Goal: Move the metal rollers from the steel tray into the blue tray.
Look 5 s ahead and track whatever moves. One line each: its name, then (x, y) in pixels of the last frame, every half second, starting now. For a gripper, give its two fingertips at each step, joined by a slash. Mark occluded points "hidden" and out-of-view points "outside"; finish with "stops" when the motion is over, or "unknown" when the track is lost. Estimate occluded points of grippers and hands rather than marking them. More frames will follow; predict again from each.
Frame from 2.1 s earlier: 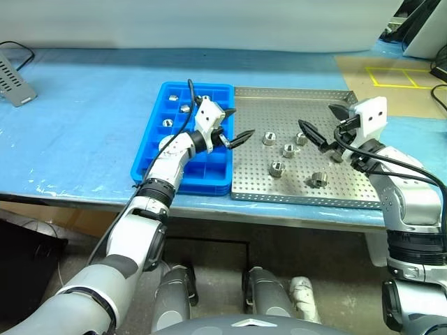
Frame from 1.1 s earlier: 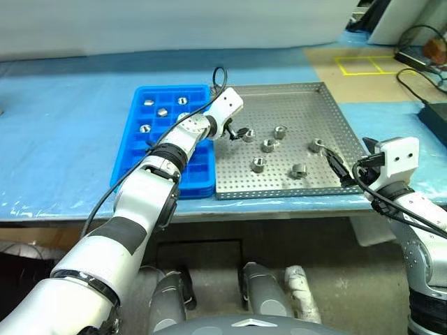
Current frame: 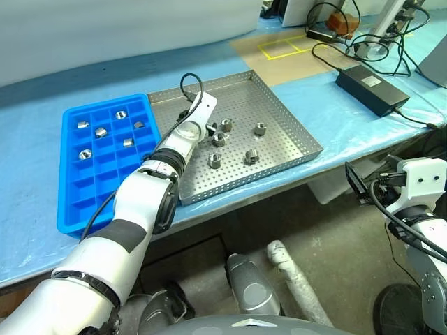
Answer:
metal roller: hidden hidden hidden (188, 93) (152, 110) (168, 122) (173, 130) (175, 147) (154, 154) (140, 159) (127, 166)
metal roller: (214, 161) (215, 161) (214, 161) (237, 163) (295, 174) hidden (296, 174) (292, 173) (274, 167) (259, 164) (246, 159)
metal roller: (219, 140) (222, 140) (219, 140) (230, 138) hidden hidden hidden (307, 156) (288, 148) (272, 144) (258, 142)
metal roller: (251, 156) (252, 156) (251, 156) (261, 156) hidden hidden hidden hidden (315, 176) (300, 169) (287, 164)
metal roller: (226, 125) (226, 126) (225, 125) (235, 124) hidden (342, 149) hidden hidden (298, 136) (281, 131) (266, 128)
metal roller: (260, 128) (260, 129) (258, 129) (288, 136) (364, 166) (375, 171) (363, 167) hidden (334, 152) (316, 143) (301, 138)
left gripper: (193, 121)/(216, 126) (192, 131)/(212, 135) (195, 124)/(208, 125) (185, 90)/(200, 88) (147, 104)/(165, 103) (164, 116)/(182, 118) (170, 118)/(187, 125) (193, 113)/(211, 125) (250, 121)/(263, 138) (255, 138)/(268, 156) (248, 147)/(258, 160)
right gripper: (346, 163)/(388, 155) (345, 157)/(388, 149) (331, 143)/(370, 133) (257, 112)/(284, 95) (212, 122)/(231, 100) (210, 123)/(227, 100) (220, 122)/(239, 100) (256, 114)/(282, 97) (324, 125)/(359, 110) (345, 140)/(384, 126) (346, 141)/(386, 128)

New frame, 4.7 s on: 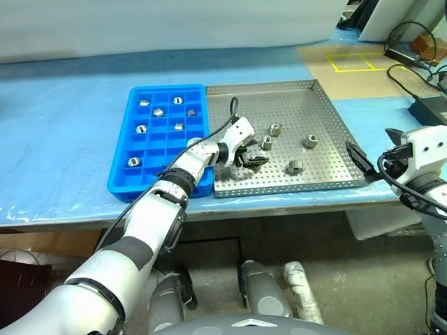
metal roller: (133, 162) (122, 169) hidden hidden hidden hidden (147, 154) (130, 163) (107, 175) (94, 184) (100, 179)
metal roller: (254, 163) (241, 157) (203, 137) (181, 124) (188, 126) hidden (170, 136) (153, 142) (128, 150) (115, 157) (122, 153)
metal roller: (267, 142) (253, 141) (282, 148) (303, 153) (308, 155) (307, 153) (293, 148) (268, 142) (248, 140) hidden (230, 83)
metal roller: (295, 167) (282, 162) (311, 173) (332, 182) (336, 185) (336, 184) (321, 176) (296, 166) (273, 159) (263, 156) (267, 156)
metal roller: (275, 129) (260, 128) hidden hidden hidden (318, 142) (303, 136) (276, 129) (253, 125) hidden (243, 124)
metal roller: (311, 141) (295, 136) hidden hidden hidden hidden (330, 147) (311, 140) (285, 131) (272, 128) (278, 129)
left gripper: (257, 142)/(269, 159) (242, 150)/(250, 161) (202, 132)/(212, 140) (178, 119)/(190, 125) (184, 121)/(196, 126) (215, 110)/(231, 120) (250, 118)/(267, 131) (253, 130)/(269, 140) (243, 132)/(256, 138) (236, 135)/(249, 139) (224, 79)/(242, 80)
right gripper: (346, 142)/(386, 129) (346, 140)/(387, 128) (290, 124)/(319, 110) (255, 118)/(277, 102) (256, 122)/(278, 107) (279, 112)/(305, 101) (329, 113)/(363, 107) (356, 121)/(396, 116) (361, 126)/(403, 121) (366, 131)/(410, 128) (305, 116)/(337, 107)

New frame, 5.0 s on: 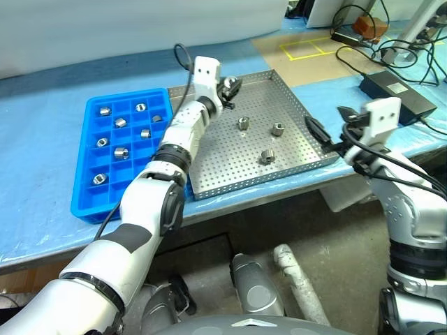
metal roller: (100, 179) (134, 164) (168, 149) (171, 147) hidden hidden hidden hidden hidden hidden (176, 146)
metal roller: (122, 153) (156, 143) (191, 133) (194, 131) (192, 131) hidden hidden hidden hidden (193, 131) (201, 130)
metal roller: (230, 83) (209, 118) (188, 152) (176, 161) hidden hidden hidden hidden hidden (164, 159) (171, 157)
metal roller: (267, 156) (299, 171) (331, 185) (333, 186) (332, 185) (328, 183) (324, 181) (317, 178) (287, 156) (243, 125) (221, 132)
metal roller: (243, 124) hidden hidden hidden (315, 143) (312, 141) (308, 140) (307, 140) (309, 141) hidden (326, 147)
metal roller: (278, 129) hidden hidden hidden hidden hidden hidden (344, 157) (348, 158) hidden (365, 167)
left gripper: (224, 79)/(242, 80) (204, 111)/(220, 117) (184, 143)/(199, 154) (170, 151)/(186, 162) (180, 130)/(199, 146) (208, 117)/(226, 137) (216, 119)/(232, 141) (215, 122)/(231, 144) (192, 118)/(210, 139) (158, 112)/(181, 128) (144, 118)/(169, 131)
right gripper: (305, 116)/(337, 107) (281, 122)/(308, 110) (257, 127)/(279, 114) (254, 128)/(276, 114) (273, 122)/(298, 112) (302, 135)/(330, 128) (303, 165)/(329, 155) (300, 180)/(320, 169) (272, 156)/(285, 149) (231, 127)/(242, 119) (209, 131)/(221, 123)

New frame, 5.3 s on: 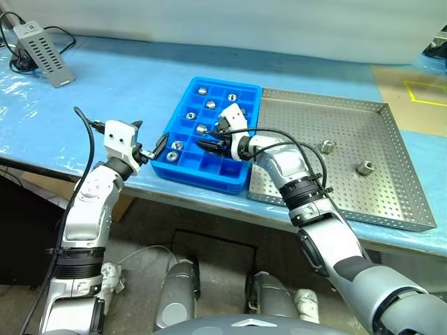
metal roller: (202, 130) (198, 130) hidden hidden hidden (193, 131) (193, 131) (193, 131) (195, 131) hidden hidden
metal roller: (212, 147) (210, 152) hidden hidden hidden (207, 154) (207, 154) (207, 153) (208, 153) (206, 153) (203, 154)
metal roller: (328, 147) hidden (306, 139) (308, 140) (310, 140) (312, 140) hidden (288, 117) (252, 106) (234, 122) (224, 136)
metal roller: (366, 167) (363, 165) hidden hidden hidden hidden hidden (356, 161) (358, 163) hidden hidden
left gripper: (142, 121)/(168, 133) (181, 121)/(203, 135) (203, 121)/(221, 139) (194, 120)/(213, 138) (183, 120)/(204, 136) (173, 119)/(195, 135) (177, 119)/(198, 135) (172, 120)/(193, 135) (161, 119)/(183, 134) (172, 119)/(193, 134) (196, 117)/(215, 135)
right gripper: (196, 142)/(209, 132) (256, 103)/(275, 92) (311, 113)/(337, 112) (305, 121)/(330, 118) (301, 119)/(327, 117) (298, 117)/(323, 116) (301, 134)/(316, 133) (281, 115)/(295, 114) (245, 107)/(257, 101) (256, 120)/(270, 112) (294, 125)/(316, 118)

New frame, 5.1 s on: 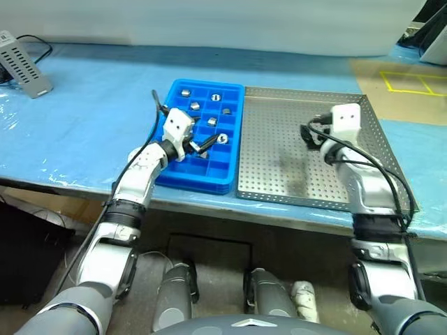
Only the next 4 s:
metal roller: hidden (146, 155) (143, 156) (145, 156) hidden hidden (181, 144) stops
metal roller: hidden (169, 135) (167, 136) (170, 135) (175, 134) (191, 131) (206, 129) stops
metal roller: hidden (141, 167) (139, 168) (140, 167) hidden hidden (176, 155) stops
metal roller: (203, 154) hidden hidden hidden hidden (205, 154) (219, 152) stops
metal roller: (222, 138) hidden hidden (208, 138) (213, 137) (217, 136) hidden (239, 137) (240, 137)
metal roller: hidden (328, 149) (325, 147) (327, 147) hidden (255, 116) (229, 142) (232, 168) (233, 174)
left gripper: (200, 117)/(219, 135) (223, 118)/(240, 136) (222, 119)/(239, 137) (217, 120)/(235, 137) (202, 118)/(220, 136) (164, 117)/(186, 134) (142, 120)/(166, 134) (152, 122)/(175, 137) (166, 119)/(187, 136)
right gripper: (302, 126)/(325, 119) (347, 133)/(371, 133) (330, 131)/(355, 134) (317, 138)/(337, 139) (298, 129)/(313, 128) (250, 119)/(262, 113) (227, 150)/(235, 137) (234, 158)/(243, 144) (242, 116)/(259, 103)

